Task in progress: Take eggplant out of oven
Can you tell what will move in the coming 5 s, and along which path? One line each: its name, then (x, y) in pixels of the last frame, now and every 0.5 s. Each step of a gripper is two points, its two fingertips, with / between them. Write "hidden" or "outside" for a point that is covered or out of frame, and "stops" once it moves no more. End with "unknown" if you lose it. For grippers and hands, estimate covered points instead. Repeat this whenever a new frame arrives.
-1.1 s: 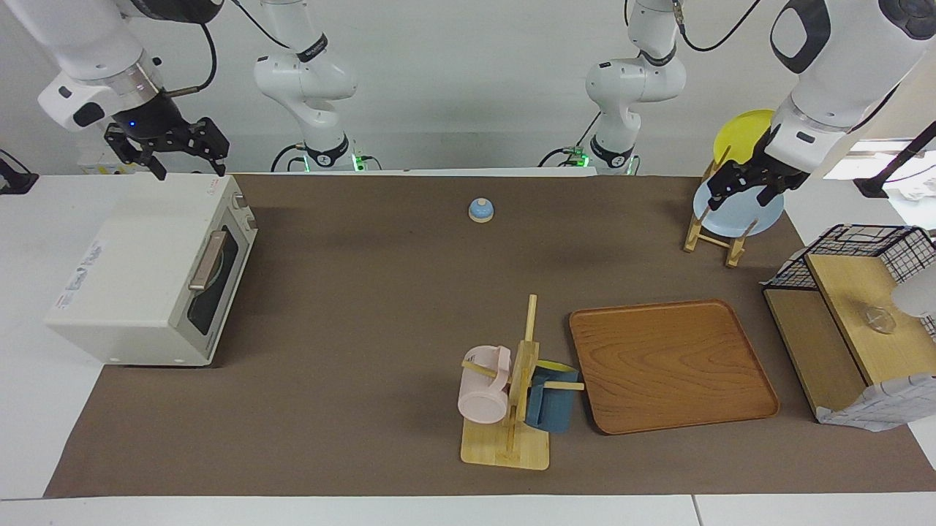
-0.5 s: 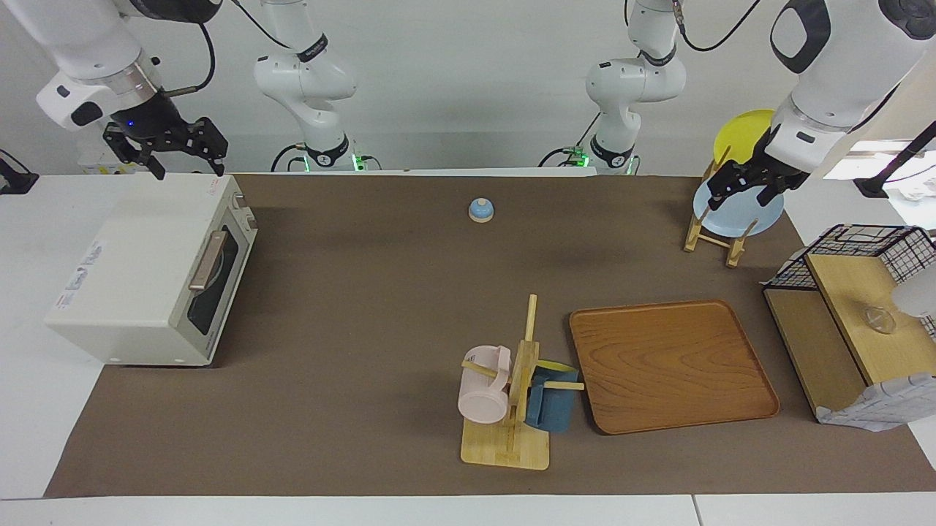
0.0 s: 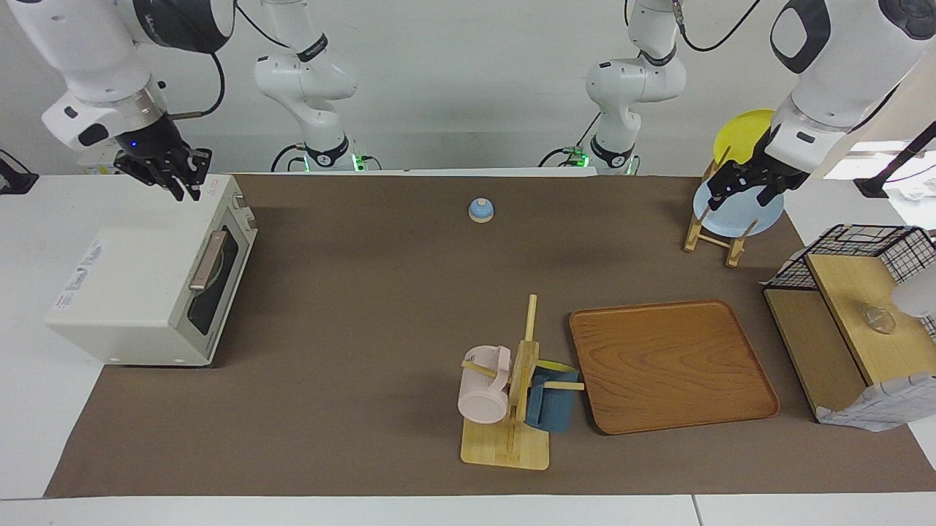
oven door: (215, 283) (215, 283) (215, 284) (226, 289) (251, 297) (263, 302) stops
green plate: hidden hidden hidden hidden (213, 269) (221, 272) (221, 272) (222, 274) (229, 286) (336, 276) (458, 283)
dark eggplant: hidden hidden hidden hidden hidden (187, 286) (187, 286) (187, 288) (192, 293) (300, 283) (430, 289)
robot's right gripper: (180, 197)/(196, 197) (200, 239)/(201, 239) (206, 246)/(206, 246) (245, 257)/(246, 257) (301, 303)/(301, 303) (299, 314)/(316, 314) (249, 275)/(275, 277) (249, 282)/(269, 284) (266, 281)/(267, 281) (376, 274)/(378, 274) (507, 284)/(508, 285)

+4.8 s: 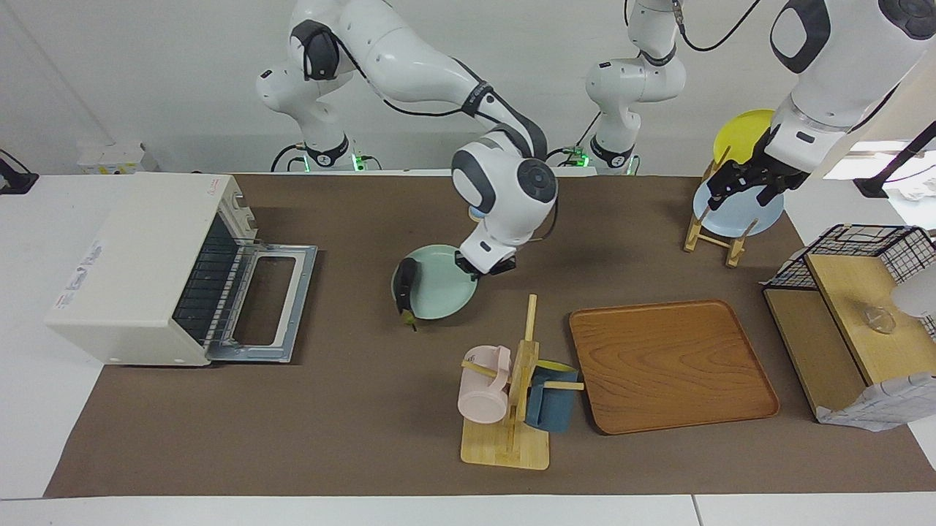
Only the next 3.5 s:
oven door: (263, 302) (263, 302) (263, 302) (263, 302) (263, 302) (263, 302) (245, 295) (217, 284)
green plate: (434, 282) (491, 283) stops
dark eggplant: (405, 289) (466, 289) (468, 289) (472, 289) (477, 289) (487, 292) (633, 337) (661, 358)
robot's left gripper: (716, 206)/(762, 201) (705, 191)/(751, 185) (632, 203)/(676, 201) (491, 255)/(528, 252) (462, 284)/(494, 280) (475, 287)/(489, 284) (618, 324)/(634, 323) (655, 341)/(685, 342)
robot's right gripper: (466, 279)/(467, 279) (531, 285)/(534, 285) (492, 283)/(519, 286) (372, 290)/(375, 291) (321, 301)/(322, 302) (307, 305)/(307, 305) (291, 287)/(292, 287) (208, 238)/(218, 238)

